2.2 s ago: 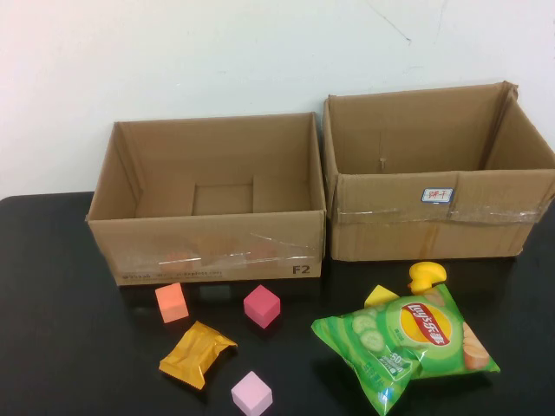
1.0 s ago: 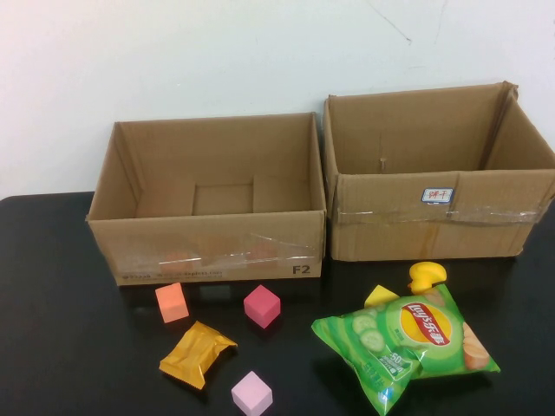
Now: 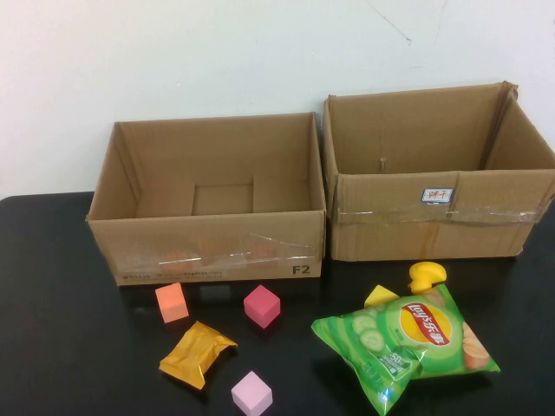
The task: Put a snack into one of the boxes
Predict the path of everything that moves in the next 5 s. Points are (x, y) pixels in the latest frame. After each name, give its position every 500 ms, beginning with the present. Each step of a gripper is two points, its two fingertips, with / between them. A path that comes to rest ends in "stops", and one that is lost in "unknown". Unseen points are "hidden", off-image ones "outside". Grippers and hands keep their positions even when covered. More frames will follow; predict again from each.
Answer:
small orange snack packet: (197, 354) (197, 354) (197, 354) (197, 354) (197, 354) (197, 354) (197, 354) (197, 354) (199, 355) (202, 356) (239, 298)
left gripper: outside outside outside outside outside outside (59, 407)/(40, 380) (133, 348)/(126, 326) (173, 348)/(166, 328) (205, 363)/(196, 344) (257, 311)/(249, 294)

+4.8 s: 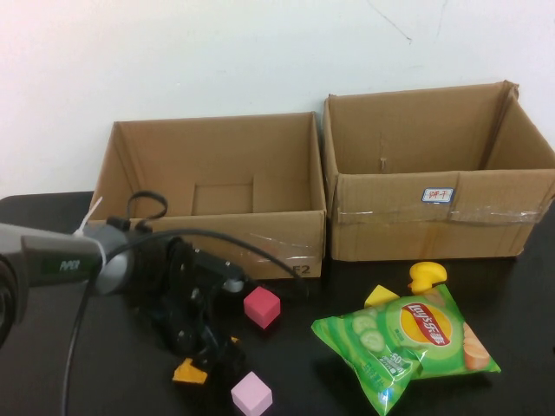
small orange snack packet: (204, 356) (292, 211) (363, 119) (408, 106) (400, 147) hidden hidden hidden hidden hidden hidden
left gripper: (224, 372)/(213, 354) (308, 221)/(302, 204) (375, 131)/(371, 113) (417, 133)/(411, 113) (416, 139)/(406, 112) (390, 139)/(377, 114) (248, 205)/(239, 185) (107, 271)/(102, 255) (49, 379)/(42, 369) outside outside
right gripper: outside outside outside (521, 351)/(527, 369) (499, 349)/(504, 366) (493, 348)/(500, 366) (508, 340)/(516, 359) (523, 331)/(532, 352) (519, 276)/(532, 301) (468, 207)/(489, 256) (413, 346)/(433, 409)

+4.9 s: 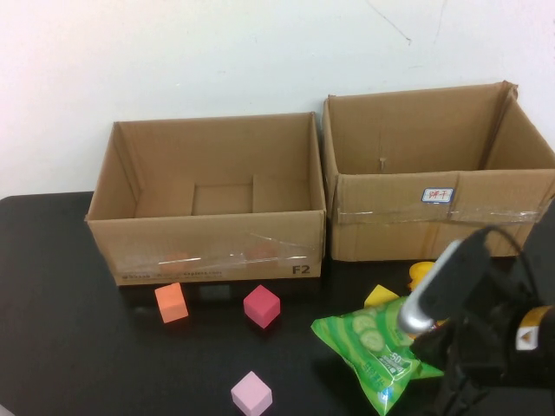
green Lay's chip bag: (406, 342) (403, 340) (401, 336) (400, 321) (398, 306) (389, 247) (351, 138) (252, 94) (236, 158) (227, 196) (227, 196)
right gripper: (413, 347)/(438, 409) (412, 343)/(413, 408) (411, 339)/(394, 405) (410, 329)/(394, 393) (410, 319)/(394, 381) (403, 264)/(391, 335) (359, 152)/(354, 241) (266, 92)/(256, 161) (308, 110)/(290, 170) (421, 132)/(392, 186) outside

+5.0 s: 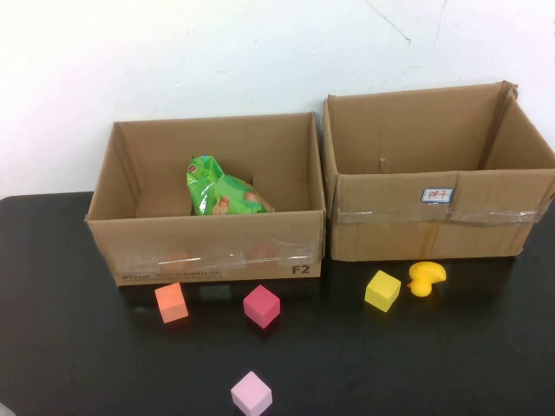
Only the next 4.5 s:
left gripper: outside outside (82, 396)/(74, 392) (76, 363)/(67, 359) outside outside outside outside outside outside

